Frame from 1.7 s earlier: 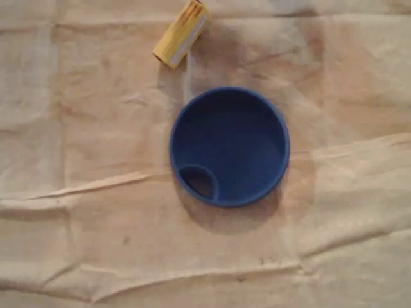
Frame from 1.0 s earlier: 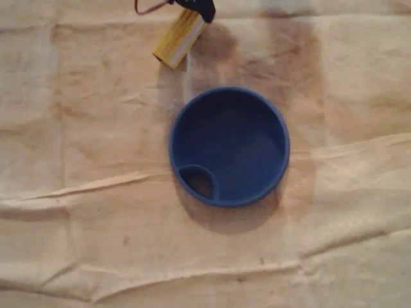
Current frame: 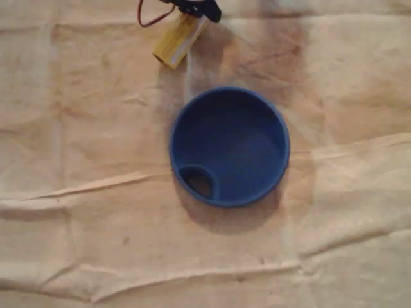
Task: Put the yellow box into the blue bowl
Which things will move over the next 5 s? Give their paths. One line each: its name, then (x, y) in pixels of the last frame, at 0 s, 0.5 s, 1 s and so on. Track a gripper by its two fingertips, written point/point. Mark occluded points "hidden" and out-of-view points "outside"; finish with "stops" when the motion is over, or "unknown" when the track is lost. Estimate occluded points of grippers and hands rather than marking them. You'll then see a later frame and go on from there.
yellow box: (182, 34) (181, 34) (181, 35) (179, 35) (174, 37) (205, 41) (235, 46) (229, 85) (223, 124) (236, 133) (240, 133)
black robot gripper: (216, 21)/(184, 10) (210, 19)/(183, 9) (204, 18)/(182, 9) (199, 17)/(181, 9) (198, 17)/(180, 8) (231, 19)/(212, 9) (263, 22)/(245, 10) (258, 65)/(241, 52) (253, 108)/(237, 93) (255, 117)/(236, 101) (252, 112)/(238, 102)

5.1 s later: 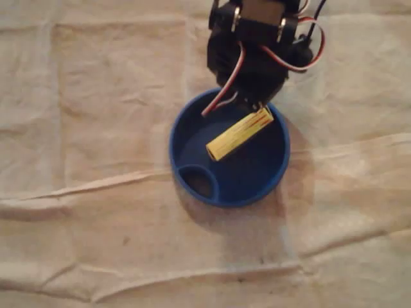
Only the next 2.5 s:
black robot gripper: (251, 112)/(238, 103) (249, 77)/(239, 73) (279, 37)/(270, 33) outside outside outside

